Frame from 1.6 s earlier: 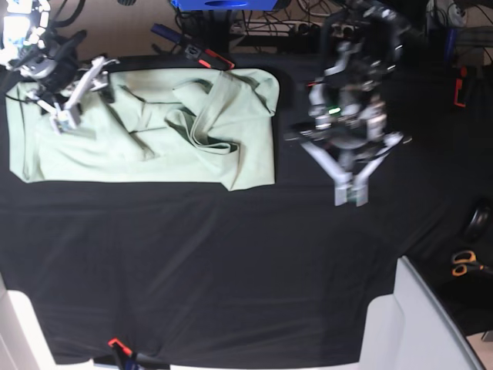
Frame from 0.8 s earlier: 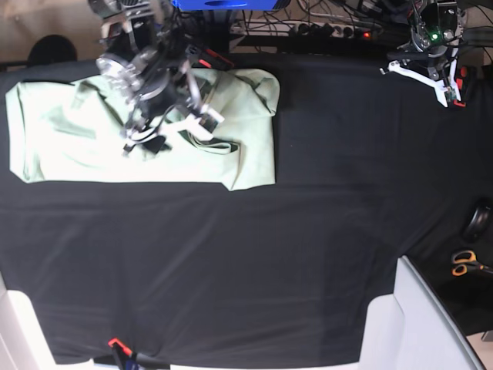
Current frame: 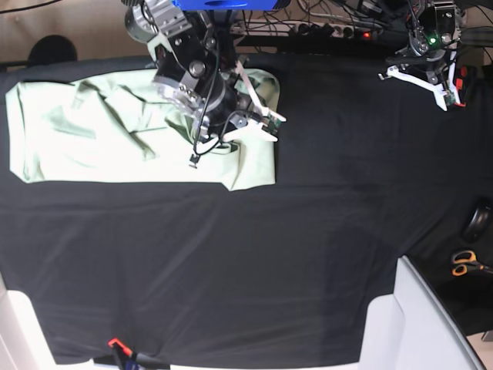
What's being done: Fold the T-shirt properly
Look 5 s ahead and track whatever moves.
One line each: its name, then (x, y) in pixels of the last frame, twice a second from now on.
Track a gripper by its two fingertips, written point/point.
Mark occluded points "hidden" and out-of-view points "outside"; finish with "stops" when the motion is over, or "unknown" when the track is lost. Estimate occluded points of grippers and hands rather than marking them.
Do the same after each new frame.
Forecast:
robot's left gripper: (415, 73)/(412, 75) (414, 71)/(411, 73) (415, 71)/(412, 73) (414, 71)/(411, 72) (438, 72)/(435, 74) (457, 71)/(454, 72) (456, 72)/(453, 74) (451, 74)/(448, 75) stops
robot's right gripper: (238, 127)/(238, 127) (239, 127)/(239, 128) (209, 151)/(209, 151) (190, 163)/(190, 163) (214, 117)/(214, 118) (226, 115)/(191, 123) (221, 79)/(191, 81) (225, 72)/(194, 74) (225, 78)/(194, 80) (232, 80)/(205, 83) (218, 80)/(217, 80)

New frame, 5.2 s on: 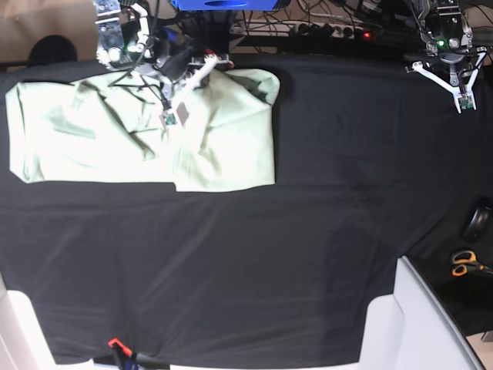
robot's left gripper: (451, 73)/(448, 74) (451, 73)/(448, 74) (449, 74)/(446, 75) (449, 74)/(446, 74) (449, 74)/(446, 74) (449, 73)/(445, 74) (436, 84)/(432, 85) (437, 85)/(434, 86) (437, 82)/(434, 83) stops
robot's right gripper: (205, 80)/(204, 80) (183, 90)/(182, 90) (172, 91)/(171, 91) (175, 88)/(174, 88) (176, 91)/(163, 87) (150, 124)/(126, 117) (27, 153)/(27, 153) (20, 137)/outside (12, 163)/outside (37, 173)/(3, 179) (51, 167)/(36, 156)

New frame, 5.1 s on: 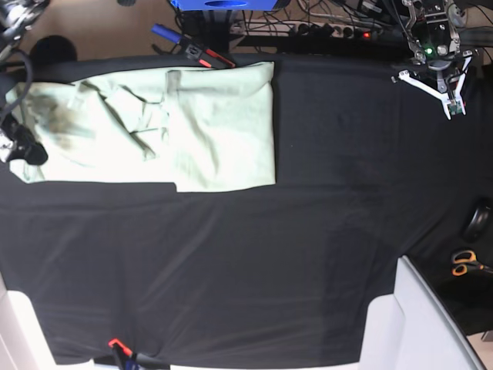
pale green T-shirt: (145, 128) (145, 128) (145, 128) (146, 128) (150, 127) (151, 127) (119, 130) (101, 137) (112, 137) (119, 138) (122, 138)
robot's right gripper: (45, 162)/(34, 147) outside (21, 133)/(12, 115) (52, 140)/(39, 125) (65, 135)/(57, 127) (65, 125)/(64, 124) (22, 143)/(21, 142) (4, 159)/(2, 158) (26, 165)/(24, 163) (46, 163)/(43, 163) (81, 154)/(78, 155)

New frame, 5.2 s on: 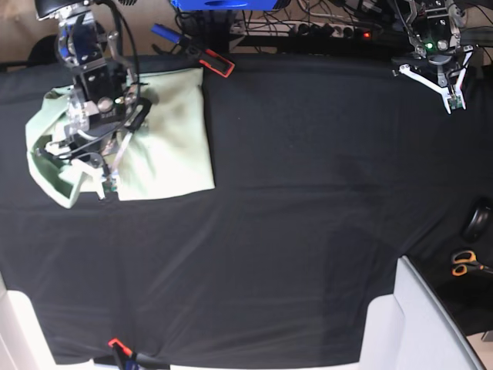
pale green T-shirt: (123, 138) (129, 138) (136, 138) (142, 137) (145, 136) (147, 136) (147, 136) (149, 136) (152, 134) (155, 133) (157, 133)
robot's right gripper: (91, 154)/(88, 155) (116, 153)/(113, 154) (143, 145)/(140, 147) (163, 141)/(160, 142) (167, 137)/(164, 139) (176, 138)/(173, 139) (174, 148)/(171, 149) (192, 144)/(151, 156) (220, 137)/(178, 153) (228, 129)/(189, 147) (221, 163)/(177, 182)

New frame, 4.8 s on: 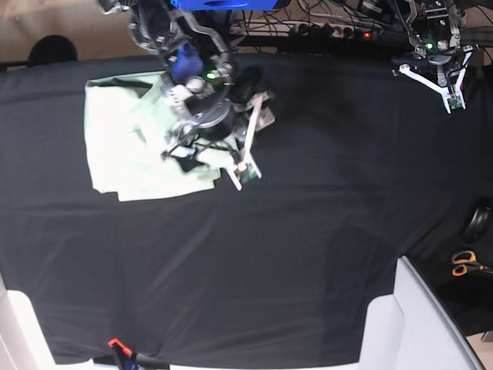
robot's left gripper: (437, 73)/(434, 74) (425, 90)/(422, 91) (378, 126)/(374, 126) (319, 128)/(316, 127) (343, 121)/(340, 121) (338, 127)/(322, 127) (317, 130)/(302, 129) (280, 140)/(258, 135) (254, 124)/(233, 121) (226, 131)/(202, 125) (199, 129)/(176, 119)
robot's right gripper: (248, 133)/(210, 154) (120, 148)/(118, 148) (105, 120)/(104, 120) (104, 121)/(104, 121) (105, 120)/(104, 120) (111, 105)/(111, 105) stops

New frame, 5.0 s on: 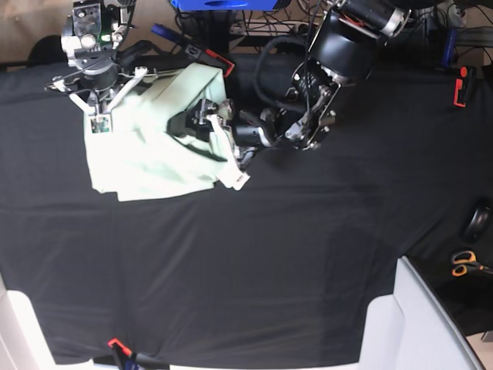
pale green T-shirt: (156, 133) (156, 133) (161, 137) (198, 152) (216, 159) (224, 172) (206, 175) (209, 178) (211, 180) stops
robot's left gripper: (199, 129)/(176, 119) (191, 121)/(179, 115) (188, 127)/(185, 126) (235, 157)/(231, 155) (263, 173)/(260, 169) (251, 209)/(250, 204) (220, 213)/(219, 208) (220, 210)/(219, 205) (235, 217)/(234, 207) (217, 247)/(213, 218) (226, 281)/(218, 253)
robot's right gripper: (108, 103)/(107, 104) (108, 103)/(108, 103) (109, 103)/(108, 103) (109, 103)/(108, 103) (108, 103)/(108, 103) (109, 102)/(108, 102) (109, 102)/(108, 102) (109, 102)/(108, 102) (109, 102)/(108, 102) (111, 98)/(110, 98) (113, 95)/(112, 95)

